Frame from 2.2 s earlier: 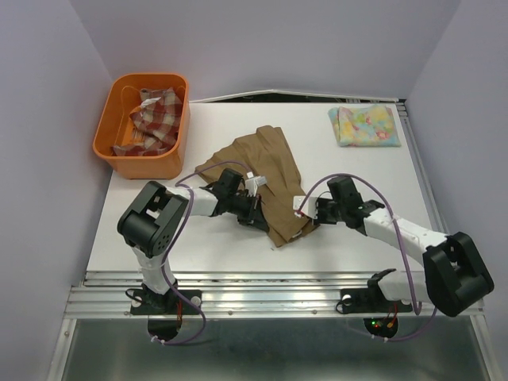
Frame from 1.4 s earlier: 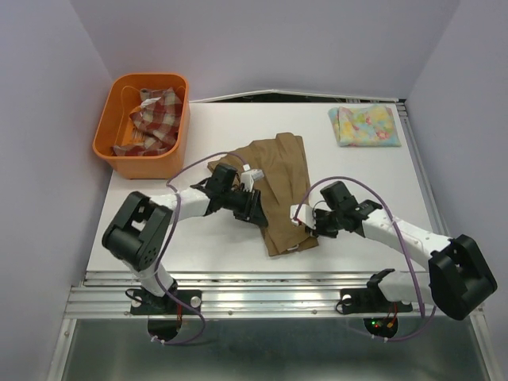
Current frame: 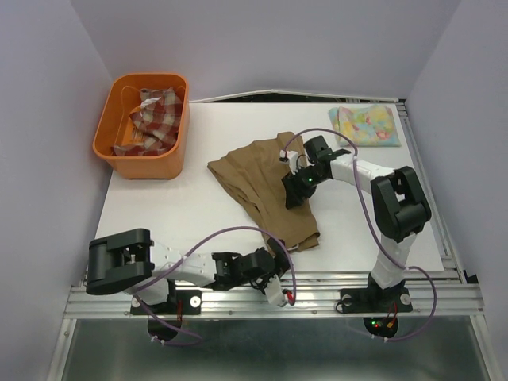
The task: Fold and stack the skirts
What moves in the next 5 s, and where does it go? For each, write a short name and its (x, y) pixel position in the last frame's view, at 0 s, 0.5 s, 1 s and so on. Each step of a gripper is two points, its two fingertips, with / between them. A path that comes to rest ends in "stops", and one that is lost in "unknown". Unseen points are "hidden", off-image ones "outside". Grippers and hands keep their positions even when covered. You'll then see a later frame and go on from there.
brown skirt: (273, 184) (271, 184) (276, 194) (281, 204) (279, 212) (271, 211) (271, 210) stops
robot's left gripper: (283, 242)/(269, 259) (277, 242)/(277, 243) (283, 222)/(283, 223) (281, 240)/(281, 241) (280, 216)/(280, 216) (268, 179)/(268, 179) (259, 183)/(259, 184) (256, 179)/(259, 182) (243, 141)/(259, 158) (278, 213)/(279, 239) (283, 227)/(282, 246)
robot's right gripper: (286, 207)/(294, 199) (286, 210)/(292, 203) (294, 225)/(301, 217) (276, 160)/(286, 152) (271, 185)/(276, 181) (270, 198)/(274, 193) (270, 192)/(278, 187) (283, 159)/(301, 153) (294, 149)/(311, 143) (323, 180)/(340, 187) (322, 197)/(336, 210)

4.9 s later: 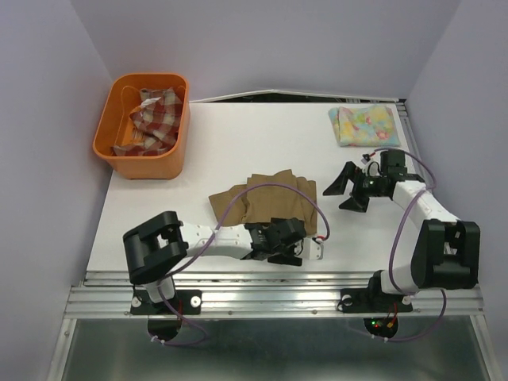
brown skirt: (270, 209) (266, 197) (263, 190) (262, 190) (261, 190) (258, 193) (255, 197) (276, 163) (314, 129) (331, 103) (343, 110)
robot's left gripper: (284, 226)/(282, 250) (280, 212)/(281, 222) (285, 211)/(286, 223) (283, 218)/(283, 223) (285, 215)/(285, 215) (288, 210)/(288, 210) (290, 210)/(290, 210) (272, 170)/(282, 198) (243, 167)/(257, 190) (246, 170)/(259, 193) (245, 174)/(258, 196)
robot's right gripper: (323, 193)/(338, 206) (317, 201)/(330, 214) (298, 203)/(310, 214) (299, 200)/(313, 213) (287, 202)/(301, 213) (279, 196)/(292, 208) (276, 196)/(279, 199) (292, 154)/(295, 155) (326, 120)/(330, 119) (341, 95)/(345, 93) (369, 108)/(373, 107)

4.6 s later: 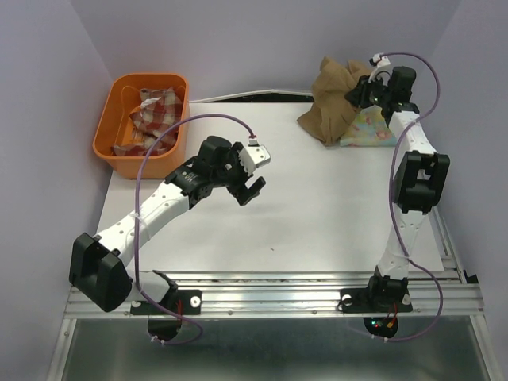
brown skirt: (333, 102) (345, 112) (356, 123) stops
red plaid skirt: (154, 125) (154, 125) (154, 125) (154, 125) (154, 125) (154, 125) (154, 125) (154, 125) (152, 115) (161, 100) (211, 128)
robot's left gripper: (245, 170)/(259, 193) (244, 174)/(257, 197) (240, 176)/(254, 197) (236, 167)/(251, 186) (202, 117)/(226, 130) (138, 95)/(165, 98) (149, 118)/(173, 119) (158, 123)/(171, 123) (154, 108)/(154, 108) (133, 29)/(133, 29) (216, 61)/(216, 61)
robot's right gripper: (346, 95)/(350, 93) (371, 113)/(375, 113) (371, 129)/(383, 136) (388, 110)/(406, 120) (387, 103)/(410, 106) (365, 164)/(390, 161) (367, 168)/(393, 164) (368, 169)/(393, 165) (367, 169)/(393, 165) (368, 160)/(394, 156) (367, 158)/(393, 154)

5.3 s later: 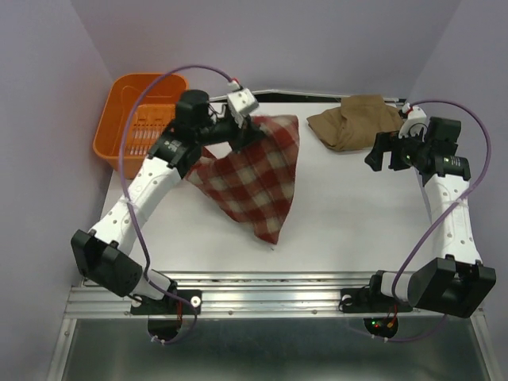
red plaid skirt: (254, 175) (256, 217) (259, 219) (259, 219) (259, 219) (259, 216) (257, 202) (267, 192) (276, 183) (277, 167) (271, 162)
robot's left gripper: (264, 133)/(264, 133) (288, 226)/(288, 226) (283, 190)/(288, 214) (270, 153)/(284, 165) (267, 155)/(280, 166) (268, 168)/(268, 168) (251, 139)/(251, 139) (242, 138)/(243, 138) (229, 135)/(229, 135) (228, 125)/(229, 126) (217, 50)/(217, 51)
robot's right gripper: (366, 158)/(391, 154) (357, 166)/(379, 164) (339, 183)/(352, 185) (330, 204)/(343, 209) (318, 217)/(331, 222) (323, 225)/(323, 225) (334, 197)/(334, 197) (349, 161)/(349, 161) (359, 132)/(359, 132) (348, 118)/(349, 118) (348, 46)/(348, 45)

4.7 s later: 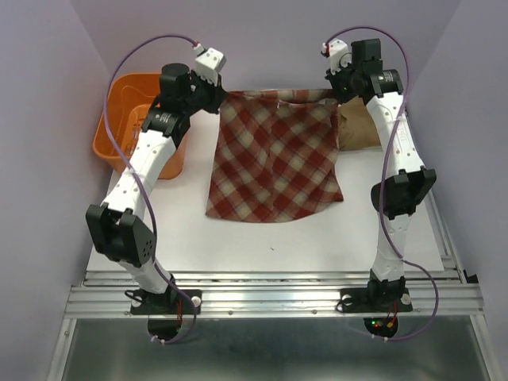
red plaid skirt: (275, 157) (268, 165) (262, 172) (260, 184) (262, 194) stops
robot's left gripper: (223, 91)/(224, 91) (212, 54)/(213, 55) (214, 190)/(214, 190) (207, 210)/(212, 231) (205, 186)/(212, 200) (219, 188)/(224, 199) (269, 229)/(270, 243) (284, 241)/(285, 247) (286, 242)/(287, 248) (277, 215)/(277, 215) (285, 241)/(285, 241)
robot's right gripper: (340, 93)/(341, 93) (359, 15)/(360, 15) (324, 185)/(324, 185) (334, 218)/(342, 195) (328, 199)/(337, 182) (320, 211)/(329, 201) (327, 210)/(336, 201) (335, 205)/(346, 199) stops

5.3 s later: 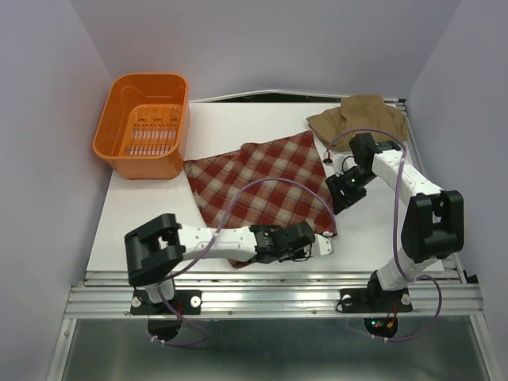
red plaid skirt: (264, 197) (264, 197) (281, 204) (283, 206) (283, 206) (282, 206) (281, 207) (281, 207) (273, 205) (275, 198) (281, 201)
robot's left gripper: (290, 239)/(292, 248) (246, 187)/(251, 195) (222, 211)/(227, 218) (216, 158)/(224, 166) (210, 173)/(217, 180) (206, 175)/(213, 182) (204, 183)/(204, 183) (191, 187)/(195, 192) (200, 192)/(203, 197) (221, 225)/(222, 228) (247, 230)/(247, 234)
robot's right gripper: (335, 213)/(344, 208) (320, 228)/(325, 225) (343, 238)/(349, 233) (339, 213)/(351, 204) (327, 193)/(338, 186) (327, 203)/(339, 196) (328, 202)/(339, 196) (328, 202)/(340, 195) (316, 196)/(326, 188) (300, 165)/(312, 156) (333, 165)/(347, 158)

